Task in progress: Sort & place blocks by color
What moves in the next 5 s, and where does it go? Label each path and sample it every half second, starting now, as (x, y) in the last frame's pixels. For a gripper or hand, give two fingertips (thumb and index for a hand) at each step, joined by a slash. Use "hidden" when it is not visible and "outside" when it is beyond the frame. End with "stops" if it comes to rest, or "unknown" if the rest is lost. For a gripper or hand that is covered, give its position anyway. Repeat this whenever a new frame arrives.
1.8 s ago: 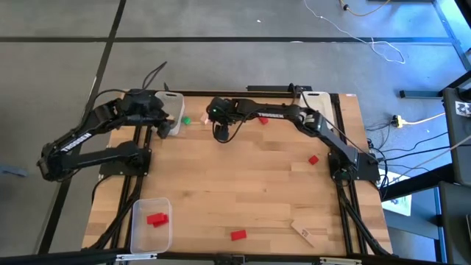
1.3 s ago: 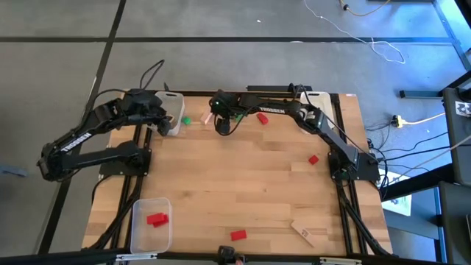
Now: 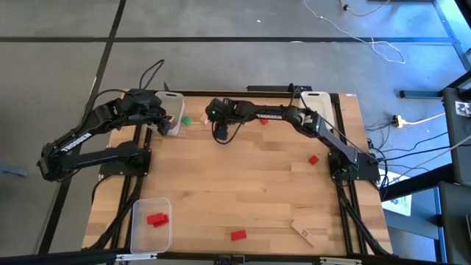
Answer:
robot's right gripper: (217, 124)/(219, 116) (217, 124)/(220, 117) (218, 128)/(219, 123) (217, 135)/(217, 134) (214, 136)/(214, 134) (215, 128)/(215, 121) (217, 124)/(217, 116) (217, 126)/(217, 119) (218, 127)/(217, 122) (215, 124)/(215, 123) (207, 115)/(206, 113)

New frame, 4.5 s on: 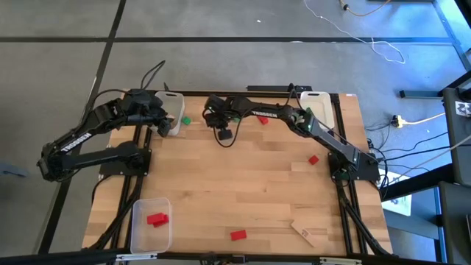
robot's left gripper: (168, 114)/(173, 119) (169, 115)/(174, 120) (172, 116)/(173, 124) (172, 115)/(173, 124) (176, 114)/(177, 123) (180, 113)/(180, 122) (181, 111)/(182, 121) stops
robot's right gripper: (215, 124)/(215, 123) (207, 115)/(206, 113) (198, 110)/(198, 109) (193, 112)/(193, 110) (189, 114)/(189, 112) stops

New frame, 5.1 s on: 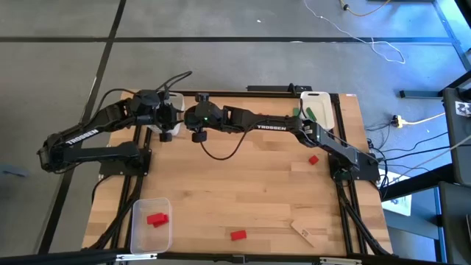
plain wooden block: (181, 116) (181, 116) (180, 113) (171, 113) (166, 116) (164, 118) (163, 119) stops
robot's left gripper: (183, 113)/(183, 119) (182, 114)/(182, 121) (179, 111)/(180, 118) (167, 108)/(170, 113) (157, 113)/(162, 116) (158, 118)/(163, 120) (156, 114)/(162, 117) (155, 113)/(161, 116) (158, 114)/(164, 117) (160, 115)/(165, 119) (172, 113)/(177, 117)
robot's right gripper: (186, 114)/(186, 111) (185, 116)/(185, 114) (184, 117)/(185, 110) (196, 98)/(197, 91) (207, 98)/(209, 90) (218, 113)/(219, 106) (218, 115)/(219, 108) (217, 116)/(219, 108) (217, 116)/(219, 108) (217, 116)/(219, 108) (220, 121)/(218, 114)

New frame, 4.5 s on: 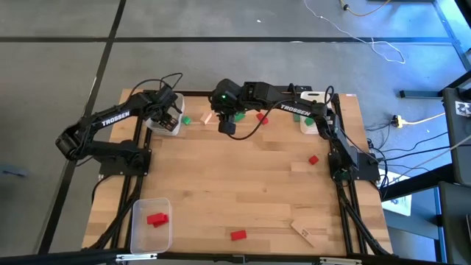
human hand: outside outside outside outside outside outside (252, 261)/(248, 250) (252, 257)/(250, 246) (251, 254)/(248, 244) (249, 252)/(246, 241) (251, 250)/(247, 240)
robot's left gripper: (160, 115)/(165, 119) (172, 113)/(177, 117) (169, 113)/(173, 118) stops
robot's right gripper: (217, 116)/(219, 108) (220, 121)/(218, 114) (220, 114)/(219, 107) (224, 116)/(223, 109) (225, 117)/(225, 112) (229, 120)/(227, 111) (236, 119)/(235, 112) stops

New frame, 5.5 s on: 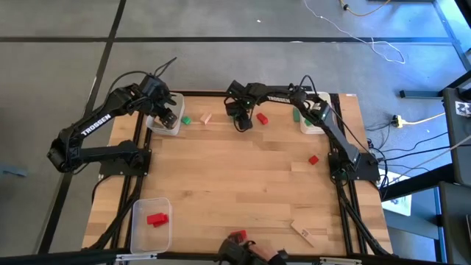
green block: (238, 117) (236, 116) hidden hidden hidden hidden hidden (319, 117) stops
robot's left gripper: (167, 110)/(172, 115) (167, 110)/(172, 115) (167, 110)/(172, 115) (177, 117)/(178, 124) stops
robot's right gripper: (236, 120)/(235, 115) (236, 119)/(236, 116) (248, 118)/(248, 115) (273, 108)/(274, 105) (299, 102)/(301, 99) (313, 114)/(315, 112) (313, 118)/(316, 116) (312, 119)/(318, 115) (297, 116)/(304, 112) (271, 116)/(276, 110) (265, 119)/(271, 113)

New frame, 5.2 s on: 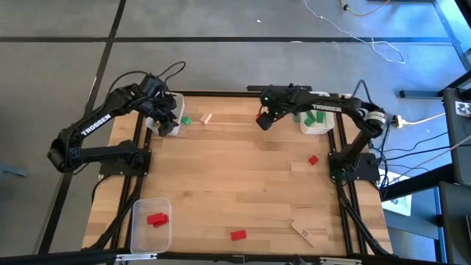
red block: (262, 119) (262, 119) (262, 119) (262, 119) (263, 120) (252, 116) hidden hidden (205, 107) stops
robot's left gripper: (177, 119)/(179, 125) (177, 119)/(179, 125) (177, 119)/(179, 125) (177, 119)/(179, 125) (177, 118)/(179, 124) (177, 118)/(179, 124) (183, 117)/(186, 120) (195, 112)/(196, 113) (198, 103)/(200, 105) (206, 106)/(208, 109) (209, 108)/(211, 110)
robot's right gripper: (264, 118)/(271, 112) (258, 117)/(265, 111) (260, 121)/(267, 115) (260, 123)/(266, 118) (261, 126)/(267, 120) (259, 125)/(262, 121) (237, 118)/(239, 113) (219, 114)/(221, 107) (213, 115)/(215, 108) stops

